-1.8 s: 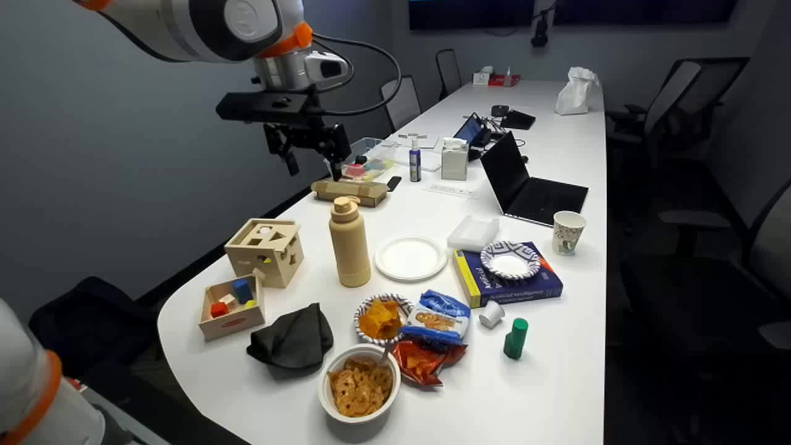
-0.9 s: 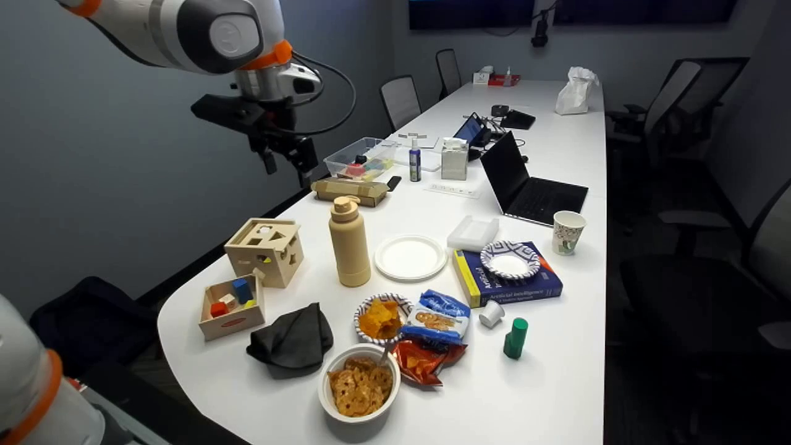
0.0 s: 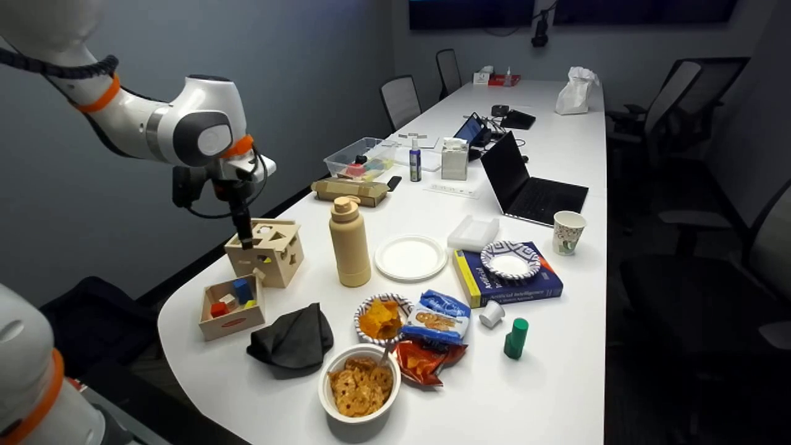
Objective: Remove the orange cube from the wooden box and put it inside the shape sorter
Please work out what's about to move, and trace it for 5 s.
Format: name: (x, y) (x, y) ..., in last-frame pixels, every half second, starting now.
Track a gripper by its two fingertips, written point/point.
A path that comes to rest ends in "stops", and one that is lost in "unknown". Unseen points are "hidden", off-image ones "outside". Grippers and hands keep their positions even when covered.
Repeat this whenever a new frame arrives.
gripper: (249, 249)/(243, 228) (240, 276)/(239, 253) (242, 281)/(242, 258) (234, 294)/(234, 271) (226, 305)/(226, 282) (224, 310)/(224, 288) (221, 314)/(220, 293) (220, 313)/(219, 298) (220, 311)/(219, 295) (213, 308)/(211, 292) (212, 307)/(210, 291)

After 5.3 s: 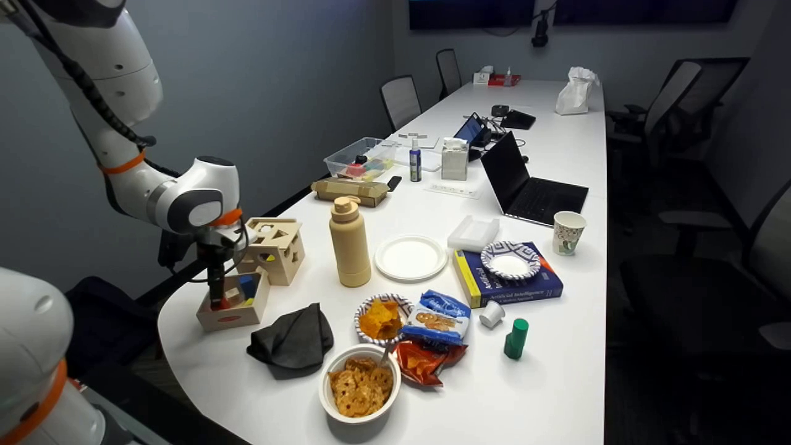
orange block: (220, 307) (220, 307) (220, 307) (220, 307) (220, 307) (220, 305) (221, 294) (224, 262) (237, 242) (249, 224) (253, 228)
gripper: (217, 306)/(215, 289) (219, 303)/(217, 287) (219, 306)/(218, 291) (220, 308)/(218, 294) (220, 310)/(219, 298) (219, 309)/(219, 301) (218, 296)/(217, 289) (219, 256)/(218, 249) (231, 223)/(231, 217) (246, 223)/(247, 216) (254, 229)/(255, 223)

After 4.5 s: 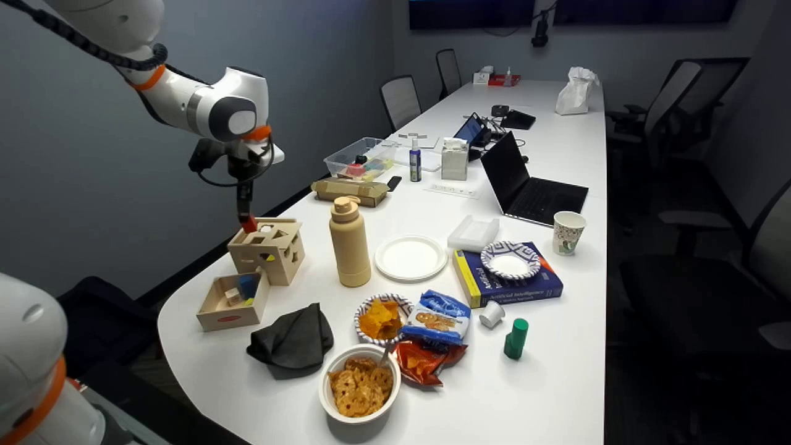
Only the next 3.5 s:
orange block: (248, 224) (252, 228) (257, 232) (255, 232) (254, 232) (255, 241) (257, 253) (259, 265)
gripper: (246, 222)/(246, 216) (253, 229)/(254, 222) (254, 232)/(255, 226) (251, 233)/(253, 226) (250, 232)/(252, 226) (249, 233)/(252, 226) (248, 242)/(252, 234) (246, 251)/(252, 239)

